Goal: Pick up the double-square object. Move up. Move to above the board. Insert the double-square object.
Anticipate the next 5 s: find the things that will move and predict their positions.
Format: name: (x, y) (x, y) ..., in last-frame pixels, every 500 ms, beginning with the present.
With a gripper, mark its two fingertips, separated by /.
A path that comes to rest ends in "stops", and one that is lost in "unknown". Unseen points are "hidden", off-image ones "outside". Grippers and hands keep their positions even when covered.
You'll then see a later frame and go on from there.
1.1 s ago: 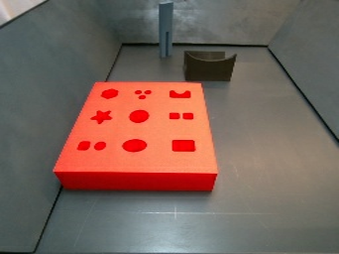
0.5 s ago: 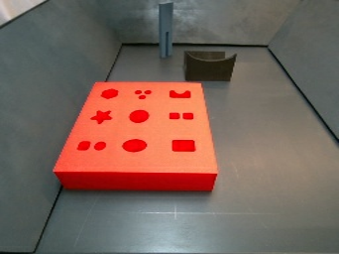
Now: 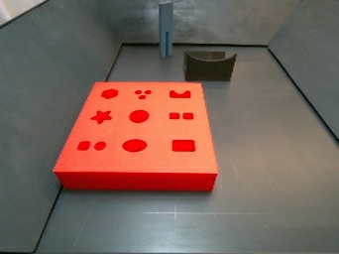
blue double-square peg: (166, 29) (166, 29) (166, 29) (169, 28) (169, 28) (170, 19) (171, 10) (172, 1) stops
gripper: outside/(157, 2) (182, 2)/(160, 7) (182, 10)/(161, 15) (175, 16)/(162, 19) (174, 16)/(164, 19) (174, 17)/(164, 19) (174, 0)/(164, 2) outside outside outside outside

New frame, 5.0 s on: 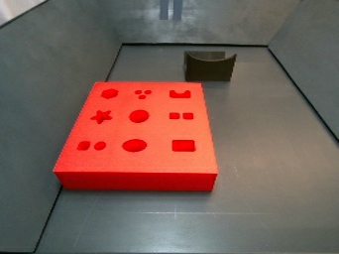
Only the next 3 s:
blue double-square peg: (172, 0) (169, 0) (173, 0) (181, 12) (184, 39) (185, 64) (183, 81)
gripper: outside outside outside outside (205, 24)/(178, 23) (200, 52)/(175, 51) (197, 66)/(173, 66)

